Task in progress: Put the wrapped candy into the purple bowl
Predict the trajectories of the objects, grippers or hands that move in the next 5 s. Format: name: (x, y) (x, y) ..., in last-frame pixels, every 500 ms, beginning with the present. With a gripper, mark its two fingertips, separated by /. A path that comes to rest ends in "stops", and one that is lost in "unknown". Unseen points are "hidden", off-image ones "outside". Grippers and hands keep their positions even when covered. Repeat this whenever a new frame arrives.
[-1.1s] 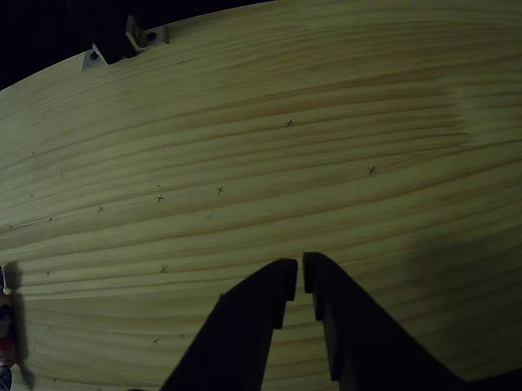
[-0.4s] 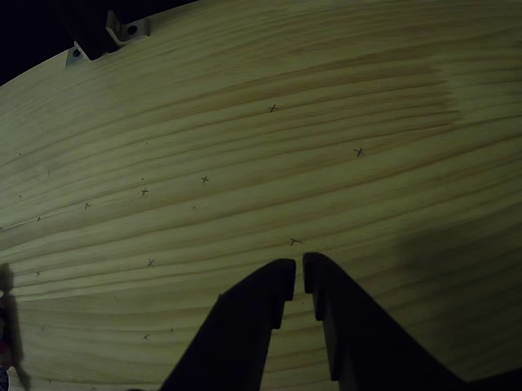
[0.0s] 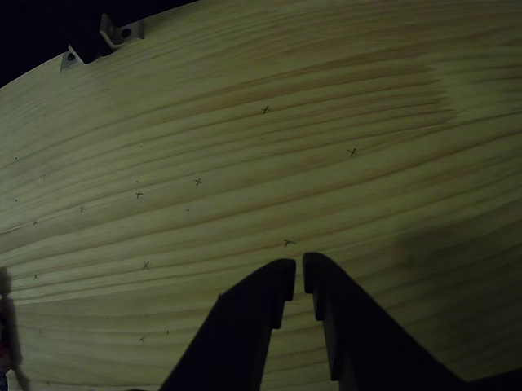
White Rabbit wrapped candy: (0, 334) (26, 319) (121, 303) (223, 218) (280, 194) (290, 228) (262, 249) (256, 253) (255, 255) (276, 255) (280, 255)
black robot gripper: (290, 261)/(308, 255) (290, 261)/(308, 256) (290, 263)/(308, 257) (283, 262)/(308, 256) (256, 260)/(308, 256) (205, 258)/(308, 256) (201, 257)/(308, 256) (201, 257)/(308, 256) (230, 257)/(308, 256) (250, 259)/(308, 256) (254, 259)/(308, 256)

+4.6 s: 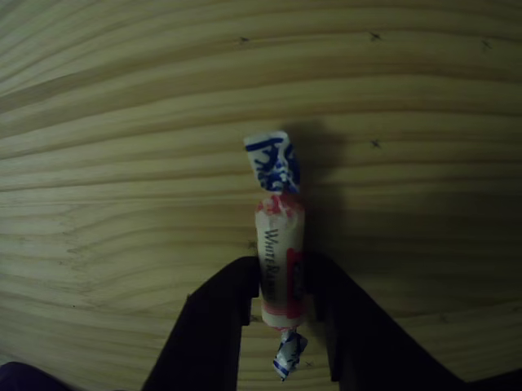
White Rabbit wrapped candy: (280, 255) (280, 255) (280, 255) (280, 255) (280, 255) (284, 255) (263, 271) (207, 303) hidden hidden hidden
black robot gripper: (254, 259)/(308, 256) (254, 259)/(308, 256) (254, 259)/(308, 256) (254, 259)/(308, 256) (254, 259)/(308, 256) (242, 259)/(308, 256) (246, 260)/(308, 256) (289, 262)/(308, 256) stops

